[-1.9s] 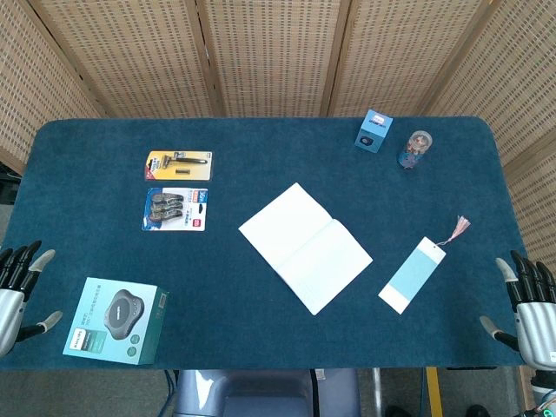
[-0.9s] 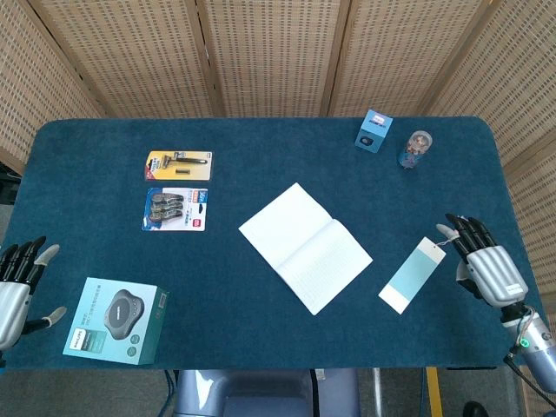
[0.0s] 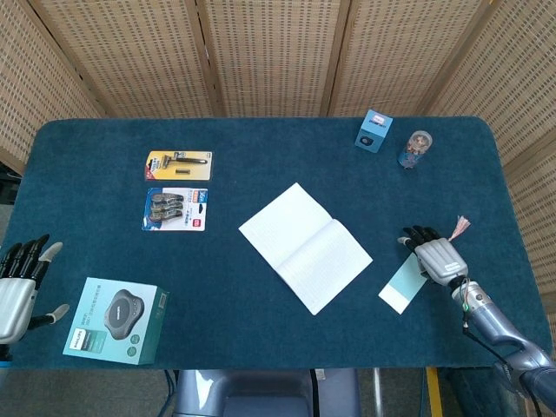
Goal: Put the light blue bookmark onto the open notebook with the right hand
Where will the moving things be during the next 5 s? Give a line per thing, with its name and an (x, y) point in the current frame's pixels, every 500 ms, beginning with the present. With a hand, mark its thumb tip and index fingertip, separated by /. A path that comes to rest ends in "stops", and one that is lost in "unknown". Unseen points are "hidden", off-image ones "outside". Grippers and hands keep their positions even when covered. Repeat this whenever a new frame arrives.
light blue bookmark with pink tassel: (413, 275) (413, 275) (413, 275) (418, 278) (425, 282) (430, 290) (433, 296) stops
left robot hand: (68, 306)/(61, 244) (69, 308)/(63, 245) (69, 308)/(64, 246) (71, 310)/(66, 247) (73, 310)/(69, 249) stops
right robot hand: (422, 272)/(399, 240) (427, 271)/(407, 242) (434, 269)/(417, 242) (445, 270)/(431, 246) (456, 275)/(444, 251) (465, 286)/(454, 263) (471, 298)/(459, 274) (461, 304)/(442, 268) (448, 308)/(427, 271) (439, 310)/(418, 277) (436, 311)/(414, 278)

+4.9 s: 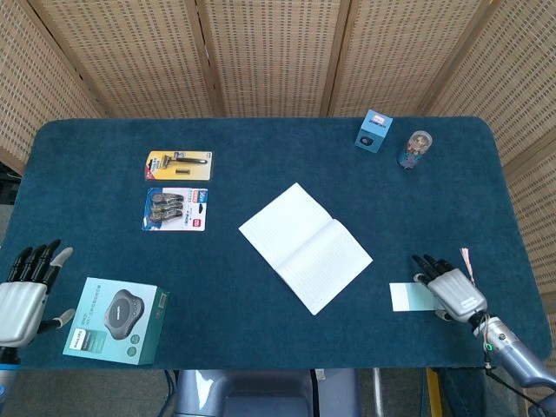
light blue bookmark with pink tassel: (433, 296) (433, 296) (433, 296) (433, 296) (433, 297) (434, 298) (435, 291) (420, 255) (364, 222) (312, 220) (300, 225)
left robot hand: (74, 310)/(71, 248) (74, 310)/(72, 248) (75, 311)/(74, 250) (75, 312)/(74, 250) (76, 312)/(74, 250) (76, 312)/(74, 250) (75, 311)/(74, 250) (74, 309)/(71, 247) (70, 303)/(65, 241) (69, 300)/(64, 237) (68, 299)/(63, 236)
right robot hand: (436, 311)/(414, 278) (437, 312)/(414, 277) (437, 313)/(411, 274) (436, 312)/(411, 278) (436, 312)/(412, 280) (436, 312)/(414, 281) (438, 306)/(416, 275) (425, 271)/(401, 241) (362, 240)/(339, 215) (301, 239)/(281, 220) (285, 244)/(268, 228)

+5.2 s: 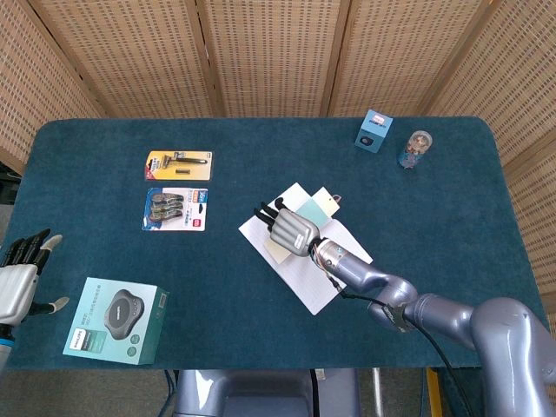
light blue bookmark with pink tassel: (301, 225) (301, 223) (288, 229) (286, 230) (286, 230) (286, 230) (295, 228) (301, 229) (301, 230) (300, 233) (297, 236)
left robot hand: (68, 299)/(62, 236) (69, 299)/(63, 236) (69, 300)/(63, 237) (72, 300)/(67, 238) (72, 300)/(68, 237) (72, 300)/(68, 237) (74, 301)/(70, 238) (76, 301)/(73, 239) stops
right robot hand: (285, 245)/(269, 229) (283, 248)/(268, 232) (285, 242)/(265, 223) (293, 242)/(268, 217) (289, 247)/(269, 228) (293, 248)/(274, 235) (301, 252)/(284, 236) (308, 253)/(290, 237) (308, 255)/(291, 239) (308, 257)/(290, 242) (305, 260)/(287, 245)

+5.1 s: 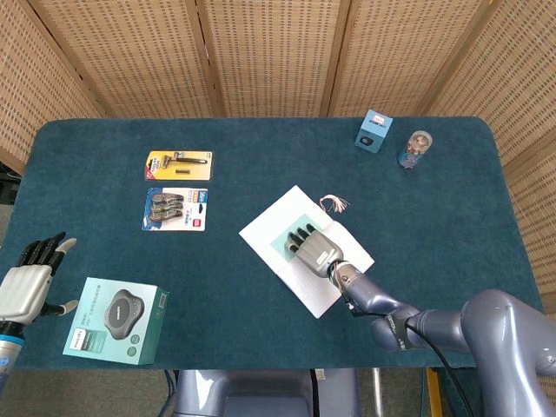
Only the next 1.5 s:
right robot hand: (304, 261)/(286, 246) (303, 260)/(285, 245) (297, 258)/(273, 233) (377, 229)/(357, 174)

